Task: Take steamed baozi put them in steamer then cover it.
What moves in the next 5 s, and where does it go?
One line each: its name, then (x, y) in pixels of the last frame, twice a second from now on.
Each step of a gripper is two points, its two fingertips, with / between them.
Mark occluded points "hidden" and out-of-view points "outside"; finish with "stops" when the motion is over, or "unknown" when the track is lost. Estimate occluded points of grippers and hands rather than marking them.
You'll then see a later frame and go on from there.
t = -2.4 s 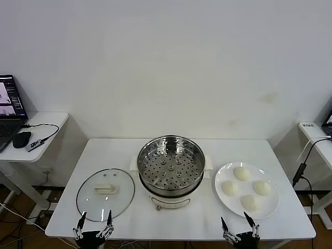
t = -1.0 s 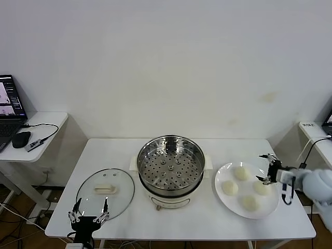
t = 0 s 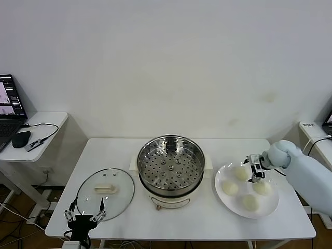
white baozi: (242, 173) (241, 173) (243, 170) (238, 146) (206, 134) (180, 143) (170, 150) stops
robot's left gripper: (78, 196)/(103, 197) (78, 196)/(103, 197) (78, 196)/(103, 196) (81, 193)/(106, 193) (80, 191)/(105, 191) (75, 190)/(100, 191) (75, 190)/(100, 191) (75, 190)/(100, 190) (73, 191)/(99, 191) (77, 188)/(102, 190) (78, 188)/(102, 190)
robot's right gripper: (244, 165)/(247, 182) (242, 168)/(245, 181) (245, 163)/(247, 176) (237, 136)/(240, 150) (198, 126)/(203, 140) (172, 140)/(182, 151) (164, 146)/(176, 154) (162, 147)/(178, 155) (171, 134)/(184, 149) (213, 140)/(221, 159) (235, 165)/(241, 184)

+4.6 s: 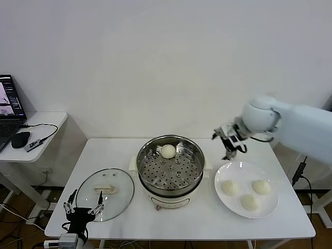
white baozi: (230, 188) (230, 188) (230, 188) (230, 188) (229, 187) (235, 169) (220, 146) (185, 142) (160, 156) (153, 163) (152, 164)
robot's right gripper: (220, 145)/(227, 164) (236, 169)/(242, 188) (233, 179)/(239, 198) (229, 180)/(233, 198) (229, 182)/(232, 194) (236, 165)/(239, 179) (219, 134)/(221, 148) (177, 138)/(179, 152) (156, 153)/(158, 168) (153, 157)/(154, 171) (156, 152)/(159, 171)

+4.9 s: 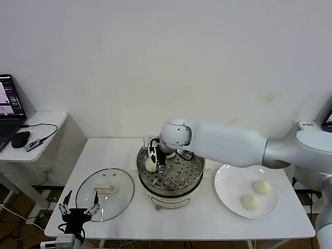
white baozi: (251, 202) (251, 202) (251, 202) (251, 202) (251, 202) (251, 202) (251, 202) (250, 198) (250, 182) (238, 151) (208, 140)
robot's right gripper: (155, 153)/(157, 172) (175, 143)/(180, 163) (222, 155)/(229, 175) (250, 178)/(258, 199) (254, 192)/(260, 212) (250, 193)/(255, 213) (251, 196)/(255, 211) (251, 196)/(255, 208) (249, 174)/(252, 187) (236, 144)/(238, 158) (202, 136)/(206, 150)

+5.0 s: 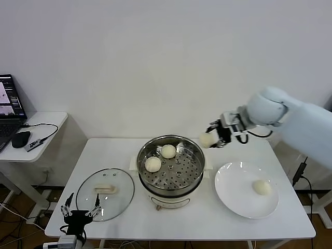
white baozi: (208, 140) (184, 161) (176, 173) (170, 177) stops
robot's left gripper: (74, 192)/(99, 193) (73, 192)/(97, 192) (72, 192)/(97, 192) (71, 192)/(96, 192) (71, 191)/(96, 191) (77, 187)/(101, 189) (88, 181)/(111, 184) (88, 181)/(111, 185) (79, 184)/(103, 186) (76, 183)/(100, 186) (74, 182)/(98, 185)
robot's right gripper: (202, 136)/(206, 150) (181, 159)/(188, 171) (172, 169)/(182, 179) (166, 173)/(176, 182) (163, 166)/(179, 180) (178, 145)/(188, 163) (230, 145)/(233, 165) (257, 162)/(260, 183) (266, 173)/(270, 193) (266, 177)/(269, 196) (264, 178)/(267, 196)

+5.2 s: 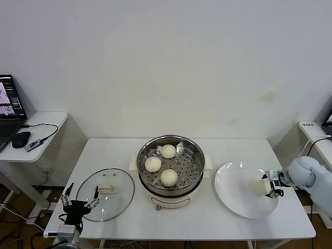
white baozi: (262, 187) (260, 177) (257, 165) (248, 152) (217, 140) (191, 148) (189, 155) (187, 161) stops
robot's right gripper: (263, 180)/(265, 196) (263, 183)/(265, 195) (265, 173)/(266, 185) (249, 144)/(248, 157) (216, 132)/(216, 146) (190, 146)/(190, 160) (186, 157)/(186, 170) (189, 156)/(189, 170) (188, 144)/(186, 164) (194, 127)/(186, 146) (219, 119)/(201, 132)

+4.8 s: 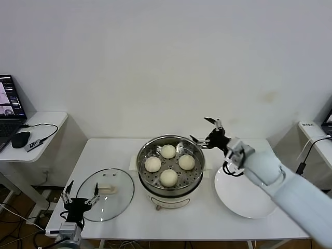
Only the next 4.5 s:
glass lid with cream handle: (105, 195) (105, 195) (105, 195) (105, 195) (106, 193) (106, 191) (106, 191) (106, 190) (103, 189) (94, 183)
robot's left gripper: (74, 180)/(98, 182) (67, 180)/(91, 184) (73, 177)/(88, 188) (94, 180)/(100, 193) (102, 177)/(106, 190) (103, 171)/(106, 183) (102, 167)/(106, 180) (102, 167)/(104, 176) (103, 171)/(103, 173) (90, 165)/(91, 167)
robot's right gripper: (206, 118)/(191, 134) (245, 141)/(224, 148) (269, 178)/(247, 181) (276, 194)/(253, 195) (274, 201)/(251, 202) (272, 203)/(250, 204) (270, 204)/(247, 205) (267, 205)/(245, 207) (266, 205)/(244, 206) (264, 204)/(242, 206)

